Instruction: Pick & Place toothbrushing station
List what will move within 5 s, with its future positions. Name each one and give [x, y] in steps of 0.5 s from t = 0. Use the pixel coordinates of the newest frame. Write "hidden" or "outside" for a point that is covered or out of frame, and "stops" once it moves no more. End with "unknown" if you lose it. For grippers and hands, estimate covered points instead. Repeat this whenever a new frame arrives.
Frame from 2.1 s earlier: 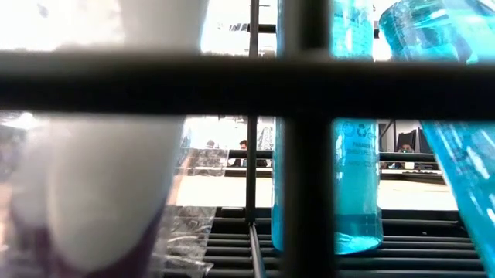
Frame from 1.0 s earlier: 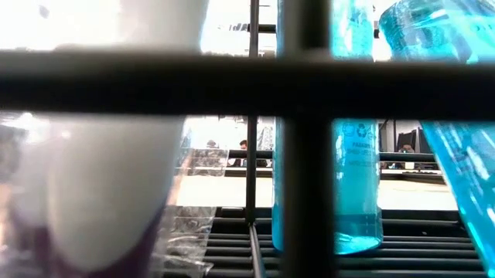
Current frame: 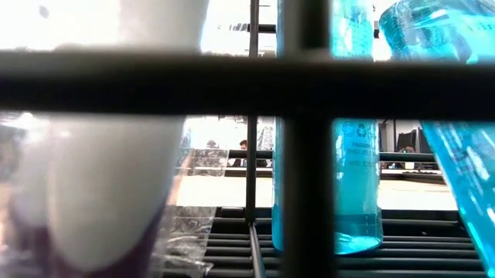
blue mouthwash bottle with green label: [456, 116] [451, 112] [448, 109] [453, 113] [456, 116] [456, 116] [453, 118] [451, 120] [449, 123] [448, 124] [445, 128]
black wire caddy: [259, 139] [256, 133] [254, 129] [257, 134] [259, 139] stops

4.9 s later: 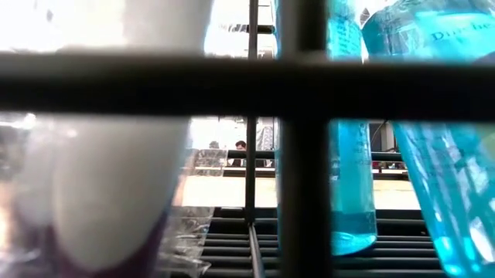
blue mouthwash bottle with green label: [445, 127] [441, 131] [439, 133] [439, 133] [438, 133] [437, 132] [436, 133] [436, 134] [436, 134] [434, 139] [431, 147]
blue mouthwash bottle: [324, 127] [319, 128] [316, 129] stops
black wire caddy: [258, 139] [249, 137] [243, 136] [241, 135] [240, 135] [240, 130] [240, 133] stops

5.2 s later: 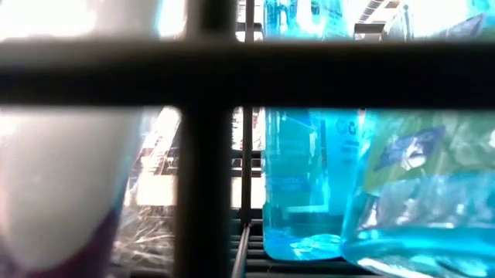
blue mouthwash bottle with green label: [429, 151] [429, 151] [427, 143] [428, 151] [428, 151] [428, 151] [428, 151] [428, 151] [428, 151] [412, 160] [396, 169]
black wire caddy: [240, 135] [240, 135] [241, 124] [240, 135] stops

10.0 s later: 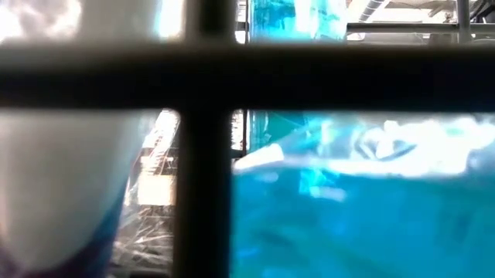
blue mouthwash bottle with green label: [375, 181] [375, 181] [371, 193] stops

